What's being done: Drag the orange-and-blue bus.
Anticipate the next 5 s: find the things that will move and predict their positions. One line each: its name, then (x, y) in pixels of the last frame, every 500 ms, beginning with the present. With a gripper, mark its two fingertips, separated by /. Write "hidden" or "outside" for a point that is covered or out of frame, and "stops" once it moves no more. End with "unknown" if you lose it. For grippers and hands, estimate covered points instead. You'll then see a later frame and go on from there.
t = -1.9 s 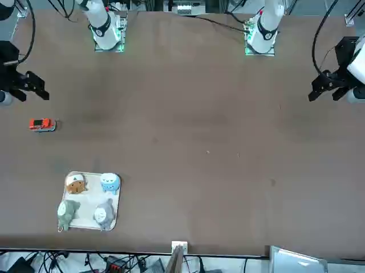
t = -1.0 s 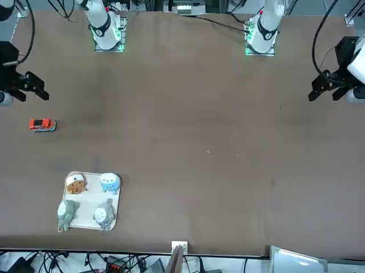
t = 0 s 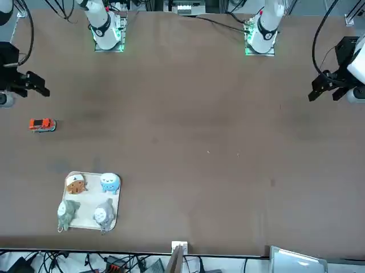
orange-and-blue toy bus: (43, 125) (43, 125) (43, 125) (43, 125) (43, 125) (43, 125) (43, 125) (44, 125) (48, 126) (53, 126) (61, 128)
left gripper: (48, 96)/(26, 96) (34, 81)/(30, 80) (17, 97)/(23, 98) (23, 100)/(28, 121) (34, 108)/(34, 127) (40, 109)/(38, 126) (43, 113)/(41, 130) (46, 116)/(44, 132) (51, 118)/(49, 133) (55, 119)/(53, 133) (63, 121)/(61, 135)

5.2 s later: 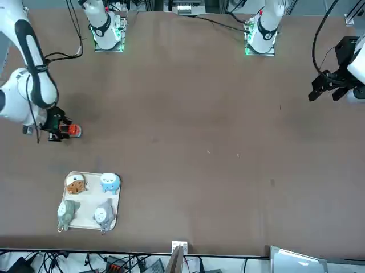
orange-and-blue toy bus: (69, 130) (83, 132) (95, 134) (112, 135) (126, 135) (137, 135) (144, 135) stops
left gripper: (71, 123)/(70, 136) (86, 125)/(84, 138) (98, 126)/(96, 140) (114, 127)/(113, 141) (128, 128)/(127, 142) (140, 128)/(138, 142) (146, 127)/(144, 142) (144, 125)/(143, 142) (143, 123)/(142, 143) (138, 123)/(136, 140) (122, 129)/(119, 138)

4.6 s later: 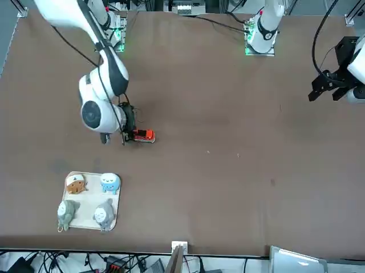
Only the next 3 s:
left gripper: (136, 124)/(134, 138) (117, 131)/(115, 138) (86, 123)/(79, 131) (68, 115)/(63, 118) (57, 106)/(46, 106) (59, 94)/(35, 97) (57, 88)/(33, 91)

